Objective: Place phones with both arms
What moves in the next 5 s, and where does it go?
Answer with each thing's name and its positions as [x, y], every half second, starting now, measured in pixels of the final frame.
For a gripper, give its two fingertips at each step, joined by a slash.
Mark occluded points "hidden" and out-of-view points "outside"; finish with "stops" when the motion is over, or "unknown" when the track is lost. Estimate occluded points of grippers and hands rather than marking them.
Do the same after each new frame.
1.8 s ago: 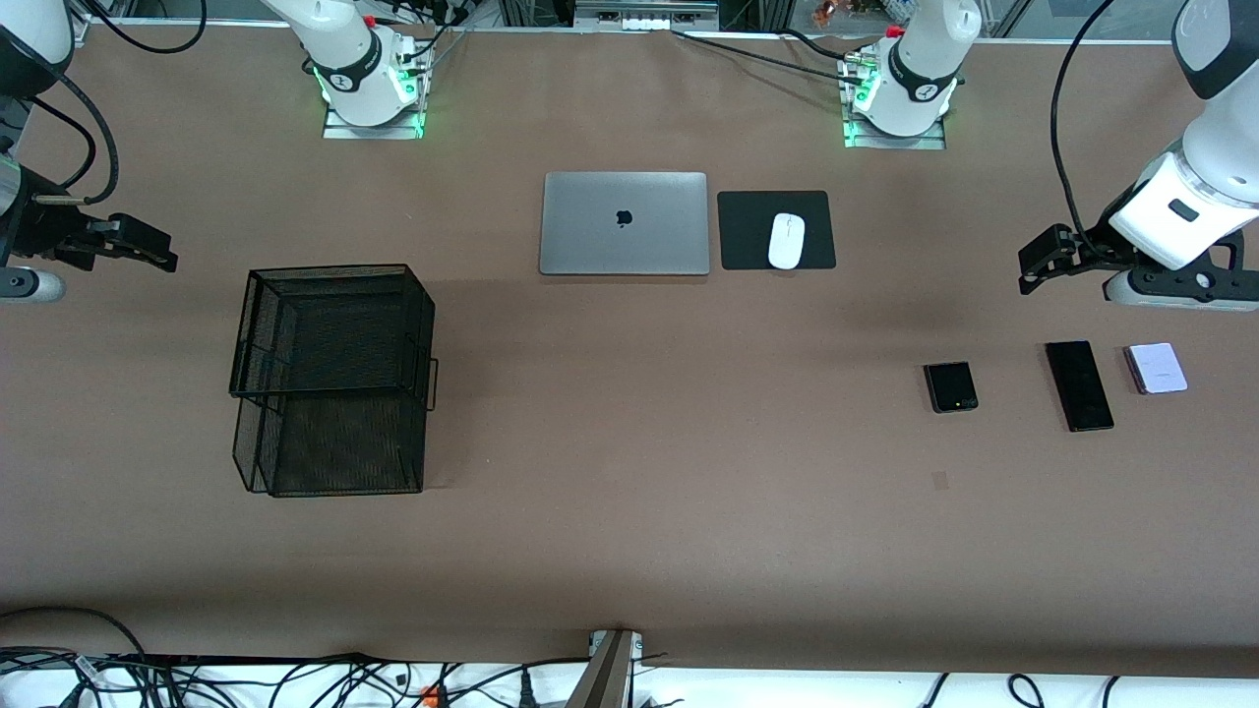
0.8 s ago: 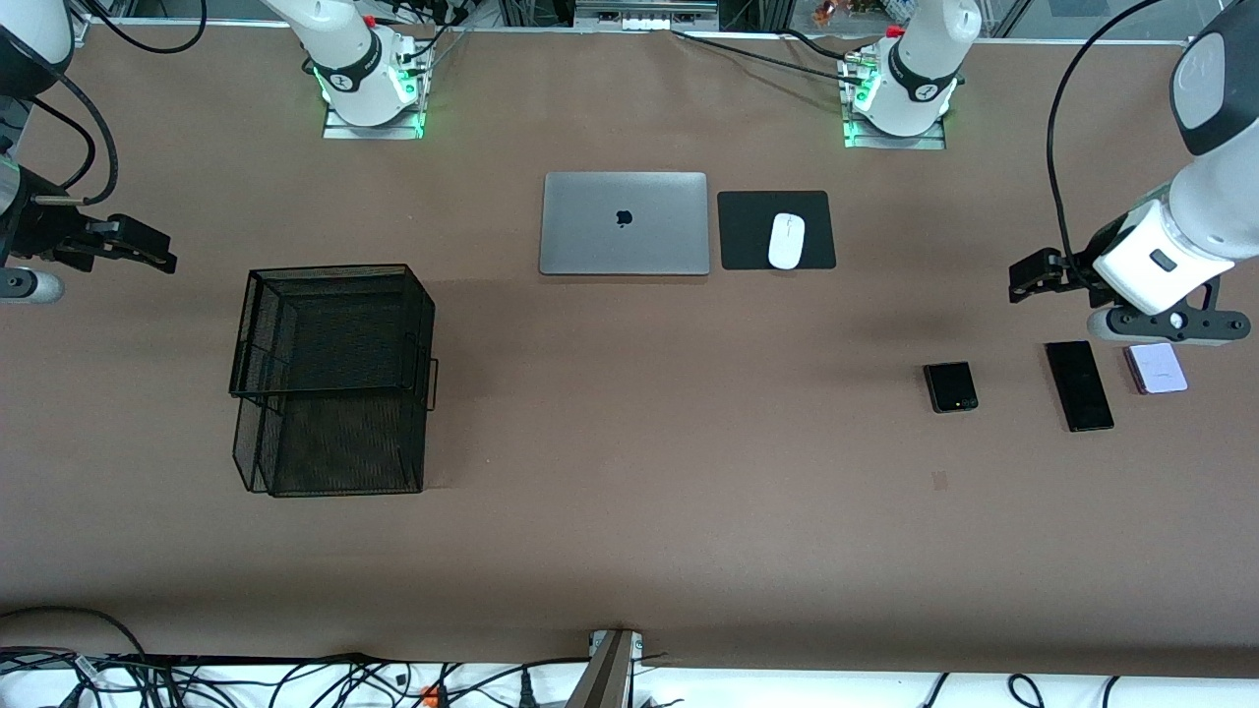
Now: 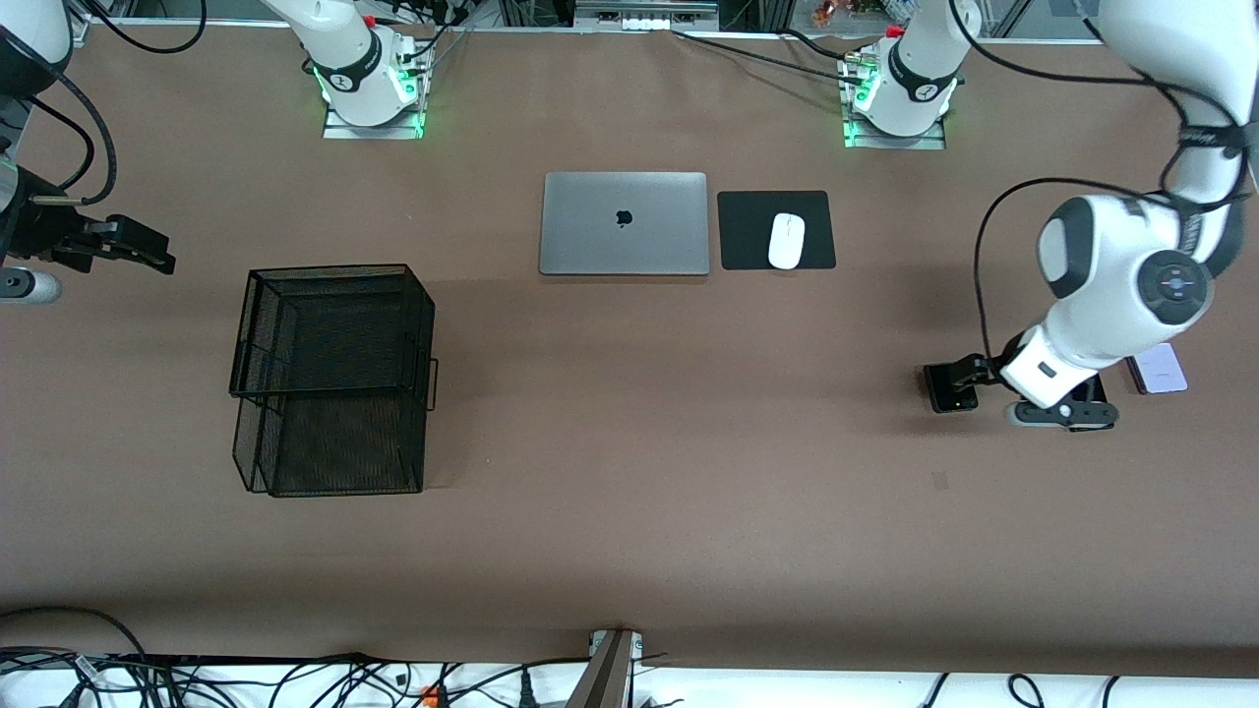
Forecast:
small black folded phone: [950, 387] [950, 387] [950, 387] [949, 389] hidden hidden hidden hidden hidden [624, 346] [624, 346]
robot's left gripper: [955, 386]/[1013, 387] [934, 389]/[984, 386] [924, 385]/[973, 383] [923, 385]/[964, 382] [913, 394]/[962, 396] [716, 358]/[763, 366] [634, 355]/[676, 355] [603, 344]/[644, 343] [640, 368]/[693, 359] [870, 388]/[934, 379] [1034, 402]/[1093, 397]
robot's right gripper: [93, 266]/[169, 268] [91, 267]/[168, 269] [91, 269]/[167, 271] [90, 269]/[167, 271] [88, 268]/[164, 271] [88, 269]/[164, 271] [89, 269]/[165, 272] [91, 270]/[167, 272] [99, 275]/[174, 276] [269, 321]/[340, 315] [520, 314]/[582, 311]

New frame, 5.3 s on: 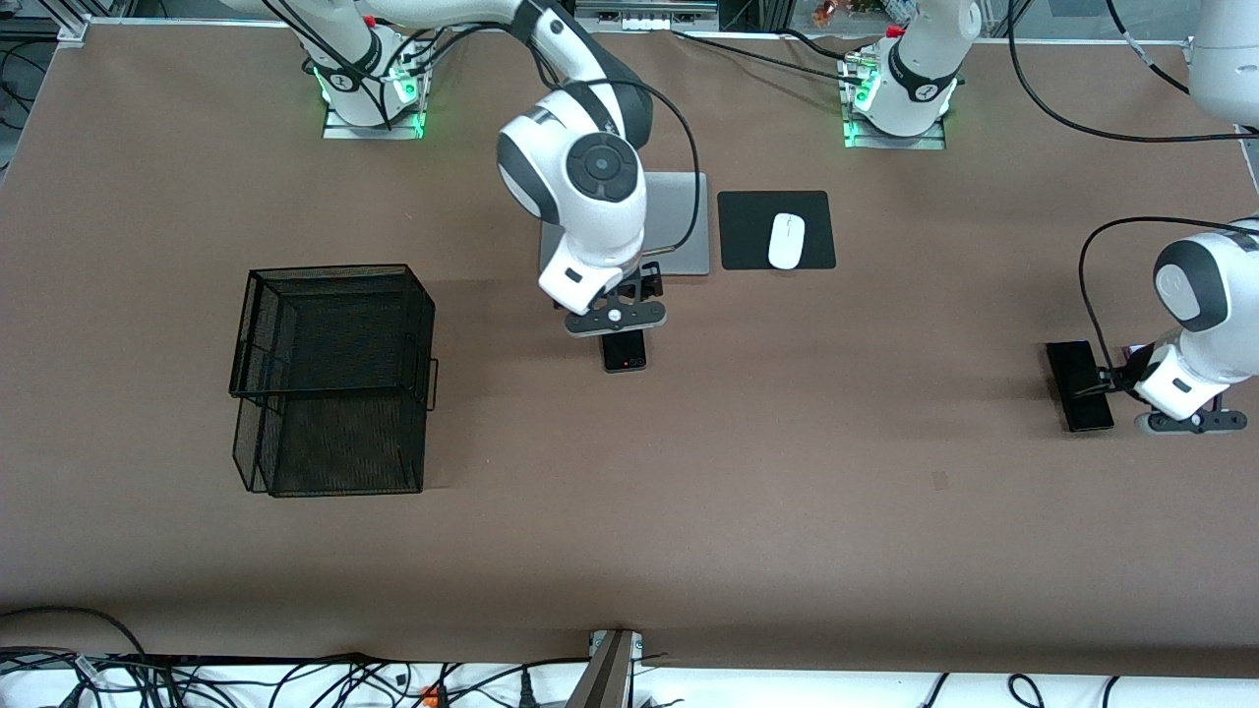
small black folded phone: [624, 346] [624, 346] [624, 346] [624, 347] [624, 346] [518, 342] [341, 353] [295, 355] [288, 352] [291, 346] hidden
long black smartphone: [1078, 385] [1078, 385] [1077, 386] [1080, 390] [1076, 390] [940, 362] hidden hidden [596, 332] stops
robot's left gripper: [1074, 392]/[1128, 390] [1056, 388]/[1104, 385] [1057, 389]/[1099, 386] [1053, 396]/[1093, 395] [1058, 389]/[1107, 394] [903, 361]/[954, 376] [703, 340]/[747, 350] [587, 328]/[628, 329] [569, 334]/[616, 333] [663, 348]/[719, 338] [875, 382]/[939, 366]
robot's right gripper: [577, 313]/[635, 306] [586, 333]/[638, 326] [593, 339]/[642, 330] [597, 343]/[645, 335] [602, 342]/[644, 336] [507, 320]/[559, 318] [291, 347]/[343, 351] [265, 336]/[313, 339] [245, 340]/[304, 343] [227, 332]/[294, 333] [442, 311]/[506, 310]

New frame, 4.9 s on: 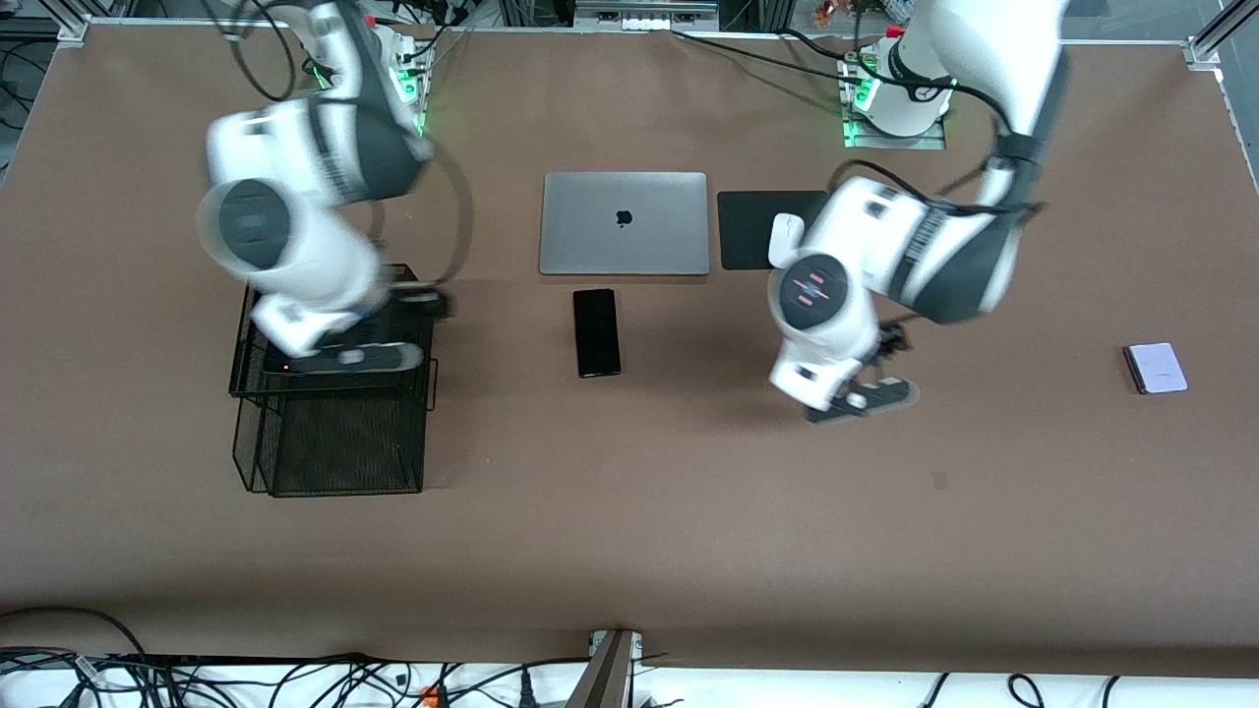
long black smartphone: [596, 332] [596, 332] [598, 329] [601, 324] [604, 319] [482, 302] [376, 296] [366, 311] [360, 324] stops
lilac folded phone: [1155, 368] [1155, 368] [1155, 368] [1155, 368] [1155, 368] [1155, 368] [1159, 372] [1185, 394] [1050, 415] [821, 373] hidden
robot's left gripper: [827, 371]/[889, 354] [1016, 399]/[1083, 389] [1128, 387]/[1188, 384] [1135, 378]/[1182, 379] [1142, 371]/[1188, 370] [1134, 369]/[1179, 368] [1134, 373]/[1172, 373] [1158, 391]/[1206, 399] [1032, 408]/[1082, 427] [804, 361]/[845, 383] [610, 338]/[654, 348]
robot's right gripper: [377, 318]/[441, 317] [574, 309]/[632, 309] [575, 330]/[625, 328] [575, 331]/[620, 329] [582, 316]/[624, 315] [484, 289]/[535, 293] [347, 293]/[394, 296] [344, 310]/[390, 308] [322, 325]/[376, 325] [281, 315]/[345, 315] [259, 308]/[326, 311]

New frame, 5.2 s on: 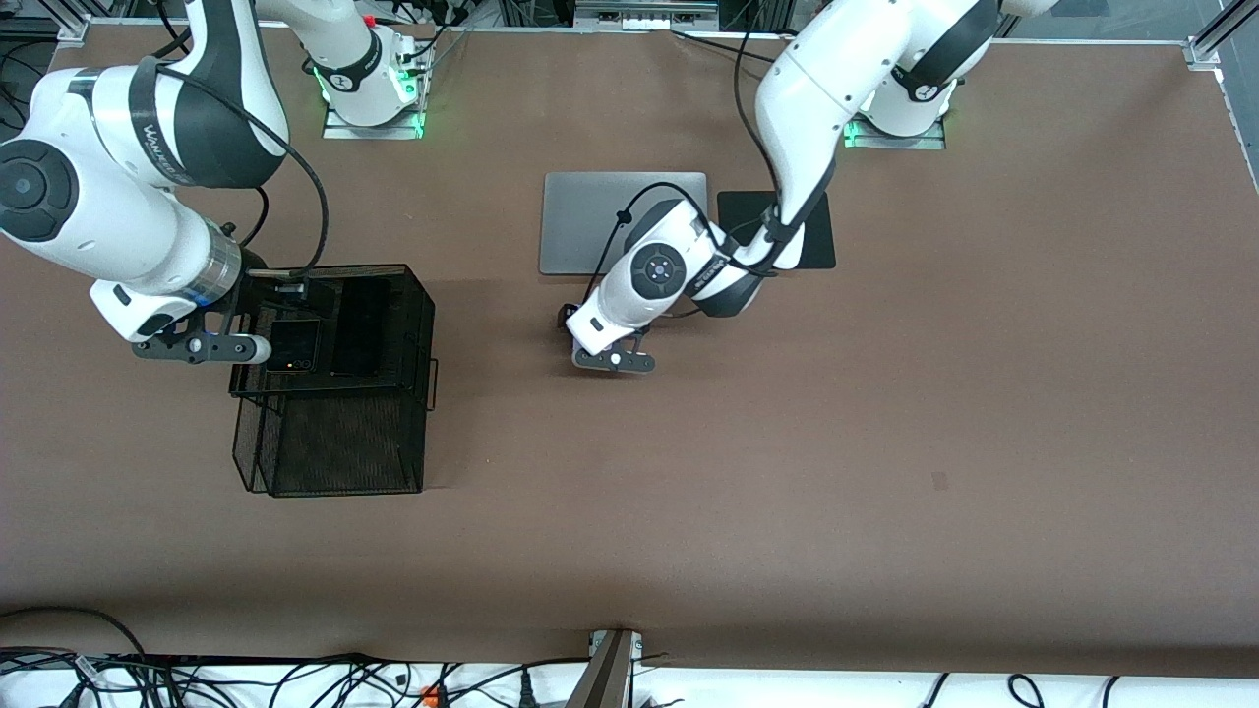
robot's left gripper: [570, 328]/[612, 333] [566, 327]/[614, 332] [566, 327]/[614, 332] [566, 327]/[614, 332] [589, 342]/[639, 347] [660, 346]/[717, 350] [807, 391]/[873, 389] [998, 336]/[1079, 340] [1031, 278]/[1110, 277] stops
robot's right gripper: [258, 308]/[325, 311] [261, 308]/[327, 312] [333, 320]/[398, 327] [338, 327]/[402, 333] [328, 326]/[393, 333] [308, 326]/[374, 331] [308, 326]/[374, 331] [399, 310]/[462, 321] [563, 309]/[619, 319] [572, 329]/[622, 336] [564, 332]/[614, 336]

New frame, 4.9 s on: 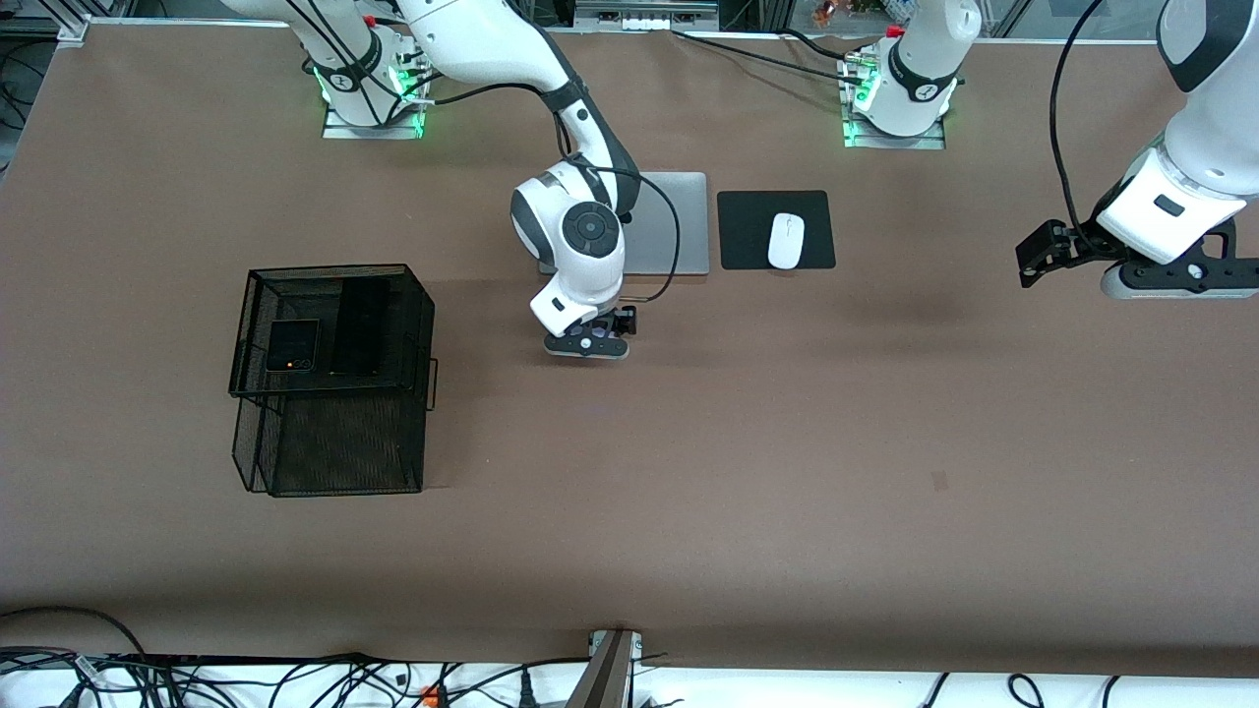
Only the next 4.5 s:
lilac folded phone: hidden hidden hidden [461, 360] [330, 417] [336, 456] stops
robot's right gripper: [564, 333]/[613, 338] [567, 337]/[610, 339] [567, 323]/[614, 326] [427, 360]/[481, 367] [263, 428]/[319, 432] [306, 464]/[355, 466] [292, 456]/[350, 460] [196, 370]/[262, 376] [147, 297]/[218, 303] [102, 260]/[176, 267]

